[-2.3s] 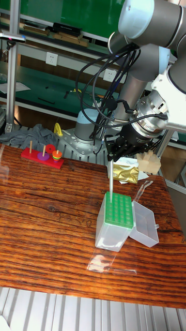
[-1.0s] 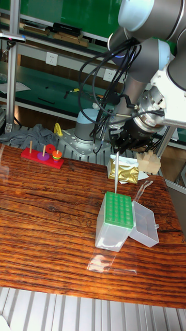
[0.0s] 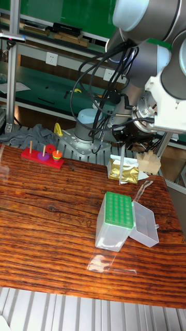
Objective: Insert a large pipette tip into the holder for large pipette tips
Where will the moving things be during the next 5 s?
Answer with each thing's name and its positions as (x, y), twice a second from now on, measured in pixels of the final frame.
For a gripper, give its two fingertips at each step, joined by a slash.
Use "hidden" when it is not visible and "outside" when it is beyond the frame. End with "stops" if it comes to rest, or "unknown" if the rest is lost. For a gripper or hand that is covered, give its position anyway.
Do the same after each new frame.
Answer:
large translucent pipette tip: (122, 161) (120, 163) (118, 165) (117, 167) (115, 168) (114, 170) (116, 171) (118, 172) (120, 174) stops
black two-finger gripper: (121, 144)/(126, 145) (119, 146)/(124, 147) (118, 148)/(122, 149) (116, 150)/(121, 151) (115, 151)/(120, 152) (114, 153)/(119, 154) (116, 154)/(120, 155) (118, 155)/(122, 156) (120, 156)/(124, 158) stops

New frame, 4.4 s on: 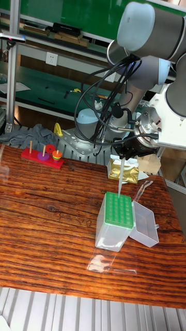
large translucent pipette tip: (121, 174) (121, 174) (121, 173) (120, 171) (119, 171) (119, 173) stops
black two-finger gripper: (121, 157)/(126, 158) (121, 156)/(125, 158) (120, 156)/(125, 157) (120, 154)/(124, 155) (119, 154)/(124, 155) (119, 156)/(124, 157) stops

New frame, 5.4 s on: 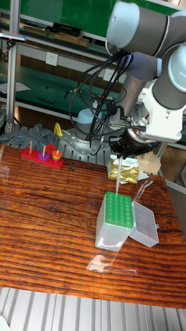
large translucent pipette tip: (119, 173) (118, 174) (118, 173) (118, 170) (118, 167) (119, 160) (122, 153) (126, 150) (130, 147) (127, 148) (123, 149)
black two-finger gripper: (119, 156)/(124, 157) (118, 157)/(123, 158) (118, 156)/(123, 157) (118, 153)/(123, 154) (118, 151)/(123, 152) (119, 143)/(124, 145) (123, 136)/(127, 137) (126, 133)/(131, 134) (129, 130)/(134, 131) (127, 131)/(132, 132) (123, 133)/(128, 134)

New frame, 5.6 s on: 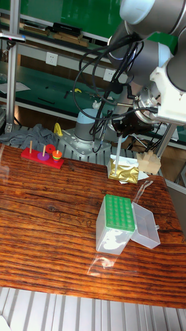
large translucent pipette tip: (118, 152) (109, 158) (100, 165) (90, 161) (77, 154) (68, 149) (68, 149) (70, 150) (79, 156) (89, 162) (95, 165)
black two-finger gripper: (119, 135)/(123, 136) (107, 138)/(111, 141) (96, 142)/(99, 145) (87, 138)/(88, 142) (74, 131)/(75, 135) (67, 126)/(67, 130) (68, 126)/(67, 130) (71, 127)/(70, 131) (81, 133)/(81, 137) (92, 139)/(91, 143) (100, 144)/(99, 147)

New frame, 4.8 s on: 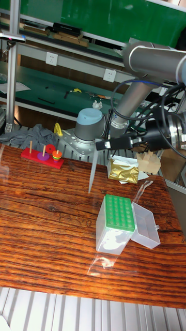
large translucent pipette tip: (94, 165) (97, 166) (99, 169) (102, 173) (105, 177) (107, 181) (108, 185) (109, 185) (109, 182) (109, 178) (109, 177)
black two-finger gripper: (98, 143)/(98, 147) (102, 145)/(101, 148) (104, 148)/(103, 152) (105, 152)/(105, 156) (107, 157)/(107, 161) (108, 162)/(109, 167) (110, 168)/(111, 173) (110, 169)/(111, 174) (111, 166)/(112, 171) (111, 163)/(112, 168) (112, 162)/(112, 167)

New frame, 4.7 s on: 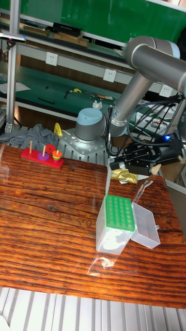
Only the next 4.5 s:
large translucent pipette tip: (109, 177) (109, 177) (109, 178) (110, 178) (112, 178) (114, 178) (115, 178) (115, 179) stops
black two-finger gripper: (112, 162)/(112, 167) (112, 162)/(112, 167) (112, 163)/(113, 168) (113, 163)/(113, 168) (115, 163)/(115, 168) (117, 163)/(117, 168) (118, 163)/(118, 168) (117, 163)/(118, 169) stops

